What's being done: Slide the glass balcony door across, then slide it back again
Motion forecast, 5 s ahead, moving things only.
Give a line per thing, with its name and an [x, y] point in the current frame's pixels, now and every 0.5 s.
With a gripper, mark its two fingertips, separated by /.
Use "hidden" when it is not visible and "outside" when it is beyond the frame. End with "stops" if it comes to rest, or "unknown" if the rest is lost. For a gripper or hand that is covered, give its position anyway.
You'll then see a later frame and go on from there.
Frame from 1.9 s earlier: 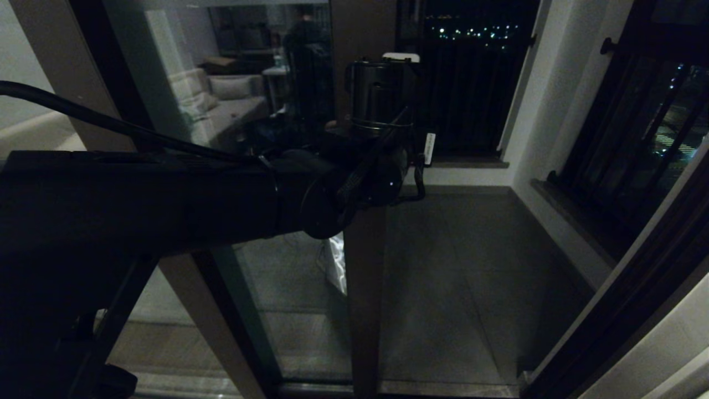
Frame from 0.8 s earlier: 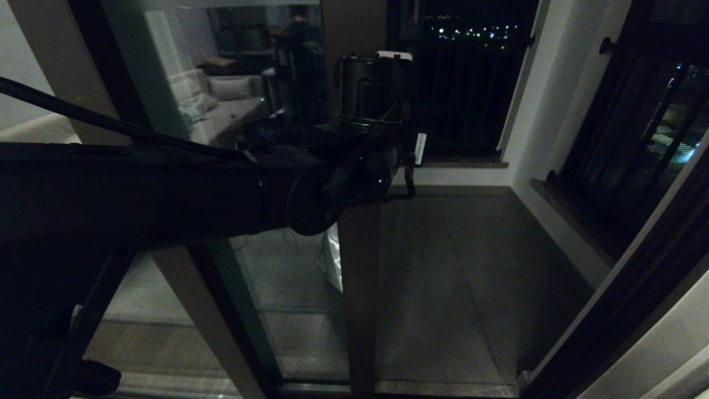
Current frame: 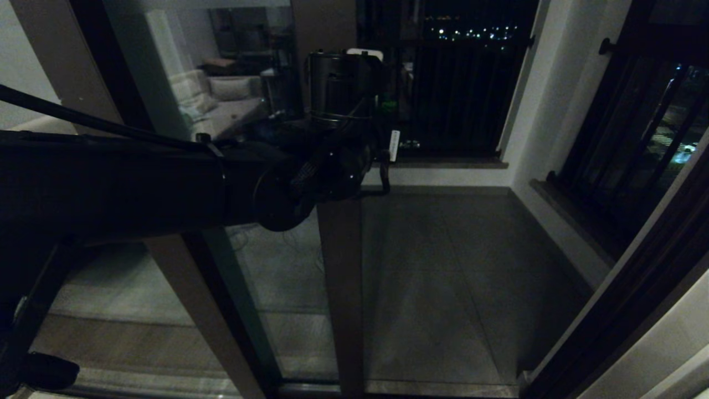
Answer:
sliding glass door: [197, 193] [185, 195] [172, 198] [160, 200] [151, 202] [142, 204] [134, 206] [128, 208] [124, 209] [119, 210] [114, 212]
robot's left gripper: [361, 114]/[363, 114] [337, 115]/[339, 115] [318, 110]/[320, 110] [298, 105]/[300, 105] [284, 106]/[286, 106] [268, 104]/[270, 104] [255, 104]/[257, 104] [245, 107]/[247, 107] [234, 110]/[236, 110] [228, 114]/[230, 114] [225, 116]/[227, 116]

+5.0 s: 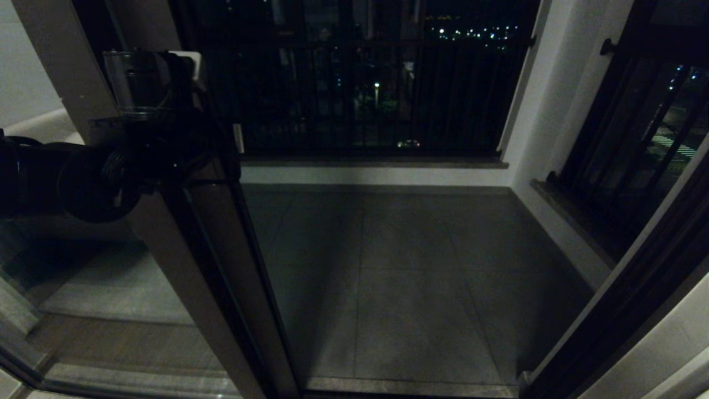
robot's left gripper: [225, 116]/[227, 116] [217, 115]/[219, 115] [215, 111]/[216, 111] [213, 112]/[215, 112] [211, 112]/[213, 112] [208, 111]/[210, 111] [204, 111]/[206, 111] [201, 110]/[203, 110] [190, 68]/[192, 68] [69, 49]/[72, 48] outside

